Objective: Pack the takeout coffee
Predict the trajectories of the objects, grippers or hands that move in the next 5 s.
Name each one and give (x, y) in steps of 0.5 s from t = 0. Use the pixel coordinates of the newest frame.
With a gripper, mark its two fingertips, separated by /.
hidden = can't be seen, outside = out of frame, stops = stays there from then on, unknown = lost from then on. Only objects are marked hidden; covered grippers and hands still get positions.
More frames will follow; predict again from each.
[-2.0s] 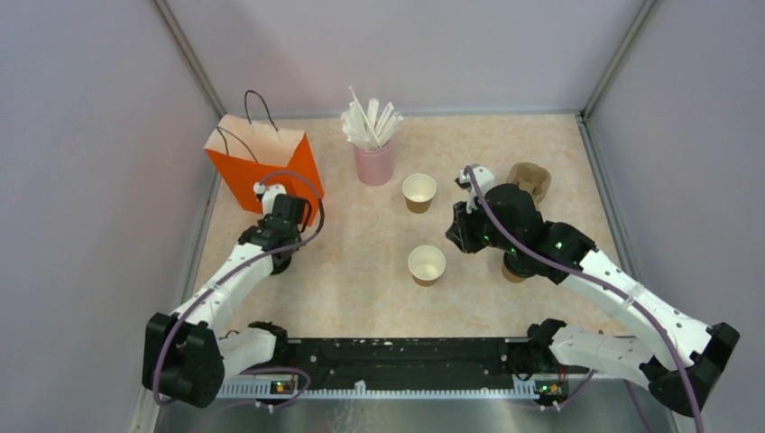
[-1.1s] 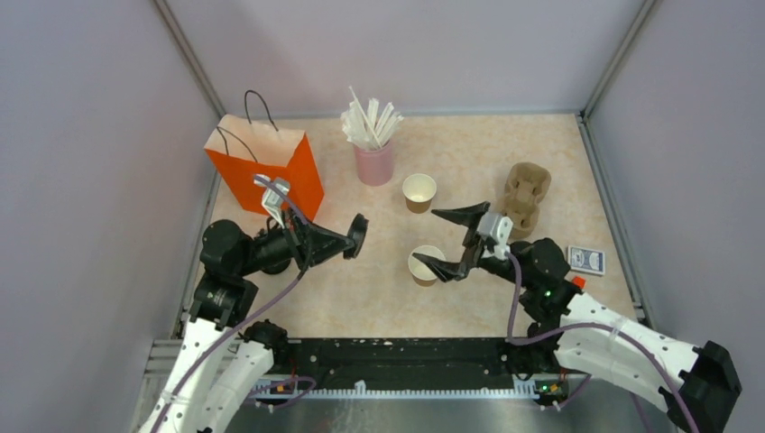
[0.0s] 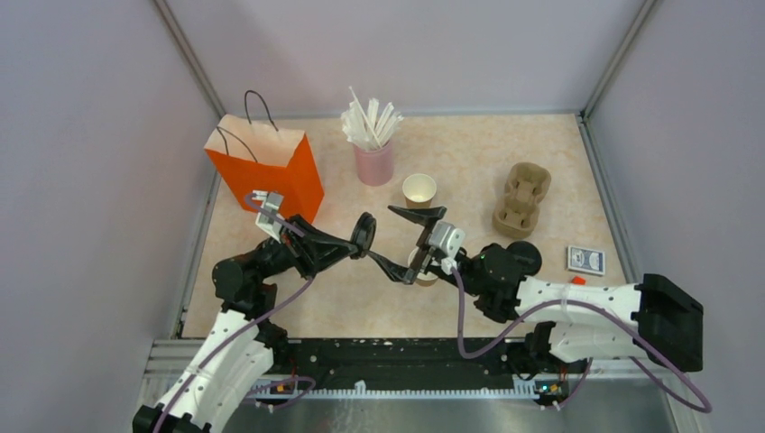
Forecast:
black cup lid: (363, 234) (363, 233) (363, 234) (363, 234) (364, 233) (382, 231) (415, 239) (427, 248) (424, 252) stops
robot's left gripper: (358, 244)/(358, 244) (357, 243)/(357, 243) (357, 244)/(357, 244) (356, 244)/(356, 244) (356, 244)/(356, 244) (357, 233)/(356, 256) (349, 214)/(366, 227) (367, 236)/(387, 241) (366, 249)/(386, 250) (371, 253)/(388, 254) (372, 254)/(389, 255)
robot's right gripper: (365, 247)/(388, 207) (362, 252)/(384, 210) (358, 255)/(378, 213) (354, 257)/(374, 215) (354, 255)/(373, 215) (370, 250)/(392, 213) (418, 246)/(444, 218) (426, 268)/(448, 242) (421, 269)/(442, 245) stops

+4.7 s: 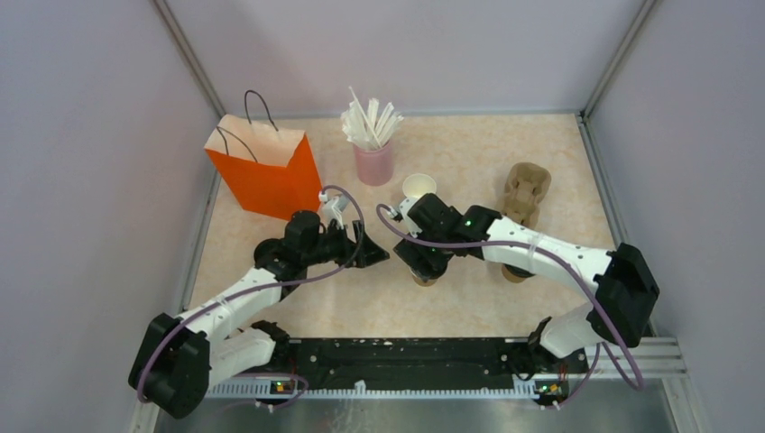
robot's left gripper: (371, 254)/(389, 254) (373, 254)/(389, 255) (374, 255)/(390, 256) (375, 257)/(391, 258) (376, 256)/(391, 256) (378, 256)/(393, 257) (378, 257)/(393, 257) (379, 256)/(394, 257) (379, 256)/(394, 257) (382, 260)/(396, 262) (397, 254)/(412, 257)
robot's right gripper: (418, 273)/(440, 248) (417, 275)/(439, 250) (415, 269)/(438, 244) (415, 272)/(437, 247) (416, 276)/(437, 251) (417, 271)/(439, 246) (416, 273)/(439, 248) (416, 274)/(439, 248) (415, 274)/(439, 247) (417, 273)/(441, 246) (434, 249)/(462, 239)

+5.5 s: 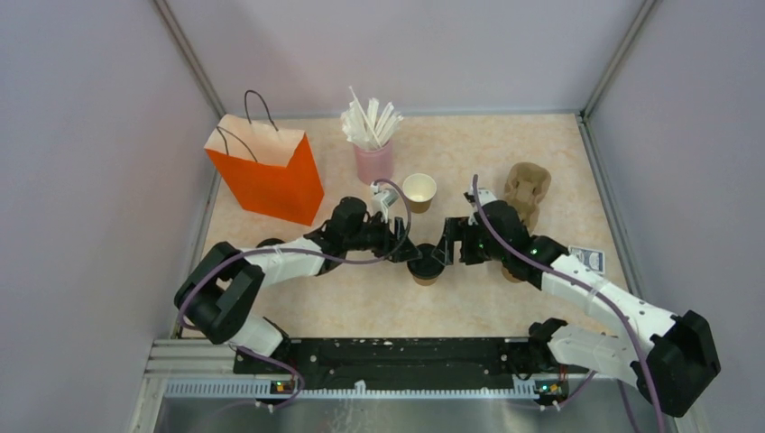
robot's right gripper: (434, 252)/(459, 249) (434, 260)/(451, 259) (435, 260)/(449, 259) (437, 261)/(446, 261) (438, 259)/(445, 259) (448, 251)/(459, 251) (441, 259)/(448, 258) (437, 262)/(442, 262) (437, 263)/(441, 263) (435, 258)/(442, 258) (441, 241)/(448, 241)

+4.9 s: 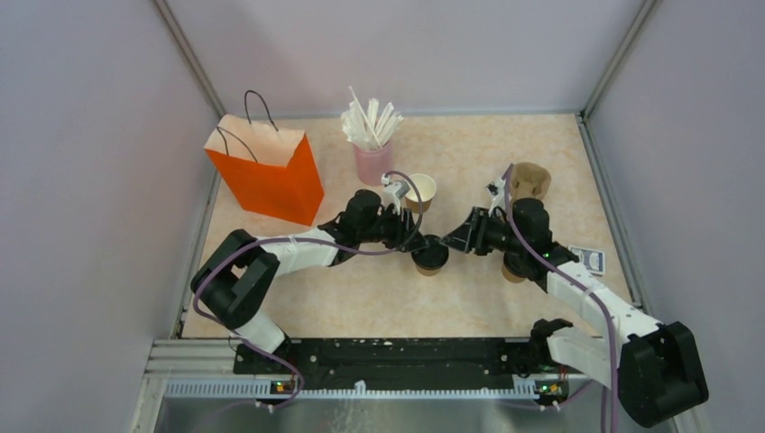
robot's left gripper: (420, 242)/(428, 245) (422, 243)/(430, 246) (424, 243)/(432, 246) (419, 214)/(436, 221) (404, 248)/(418, 251) (413, 247)/(424, 250) (416, 246)/(425, 249) (413, 220)/(432, 226) (368, 211)/(395, 222) (348, 223)/(377, 233) (339, 219)/(369, 228)
robot's right gripper: (441, 240)/(449, 240) (440, 244)/(444, 245) (440, 246)/(445, 246) (444, 226)/(461, 223) (452, 240)/(461, 240) (454, 248)/(462, 248) (451, 249)/(459, 249) (450, 224)/(474, 222) (427, 246)/(455, 235) (415, 257)/(442, 242) (427, 247)/(454, 234)

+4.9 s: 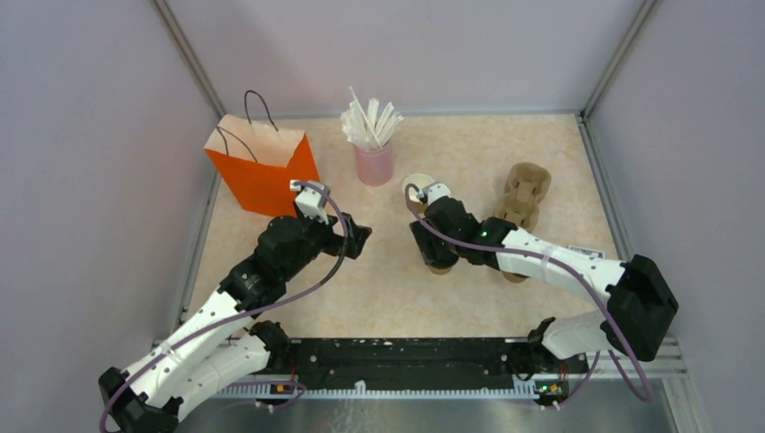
black cup lid: (440, 250) (458, 221) (466, 195) (461, 183) (460, 185) stops
brown paper cup: (440, 255) (458, 226) (466, 201) (460, 191) stops
orange paper bag: (267, 170) (267, 170) (267, 170) (267, 170) (267, 170) (267, 170) (267, 170) (270, 168) (288, 166) (335, 179) (351, 243)
robot's left gripper: (339, 219)/(369, 228) (338, 219)/(368, 229) (339, 220)/(369, 229) (340, 222)/(370, 231) (335, 213)/(368, 220) (276, 162)/(312, 156) (241, 164)/(264, 148) (257, 174)/(272, 158) (275, 165)/(275, 165) (305, 190)/(305, 190) (314, 239)/(314, 239)
robot's right gripper: (425, 250)/(451, 236) (448, 220)/(476, 211) (454, 183)/(481, 179) (449, 181)/(481, 176) (453, 155)/(487, 150) (452, 185)/(484, 182) (425, 205)/(451, 197) (424, 208)/(449, 197) (426, 211)/(451, 199) (430, 212)/(455, 199) (435, 207)/(463, 196)

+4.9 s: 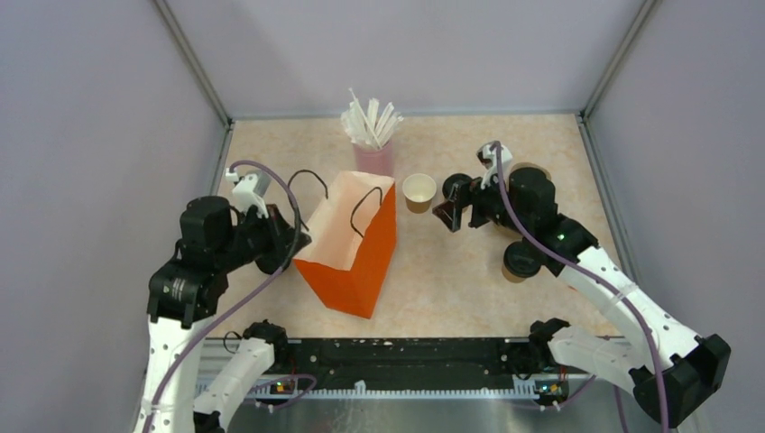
orange paper bag: (348, 245) (370, 225) (379, 221) (380, 222) (380, 222) (381, 224) (383, 227) (384, 227) (384, 227) (384, 227) (392, 229)
cardboard cup carrier: (521, 200) (521, 200) (521, 200) (521, 200) (521, 200) (521, 199) (520, 199) (519, 197) (521, 194) (524, 178) (504, 130)
robot's left gripper: (310, 236)/(310, 236) (336, 214)/(337, 214) (345, 220)/(361, 217) (304, 214)/(334, 209) (303, 243)/(318, 239) (335, 251)/(346, 247) (344, 255)/(355, 250) (337, 254)/(352, 249) (335, 254)/(351, 249) (337, 261)/(352, 255) (355, 263)/(368, 258)
robot's right gripper: (434, 208)/(461, 196) (447, 192)/(482, 187) (486, 167)/(519, 176) (499, 174)/(524, 182) (513, 184)/(536, 191) (518, 188)/(539, 194) (514, 193)/(532, 198) (517, 192)/(528, 195) (517, 193)/(529, 196) (519, 188)/(531, 191) (515, 109)/(528, 112)

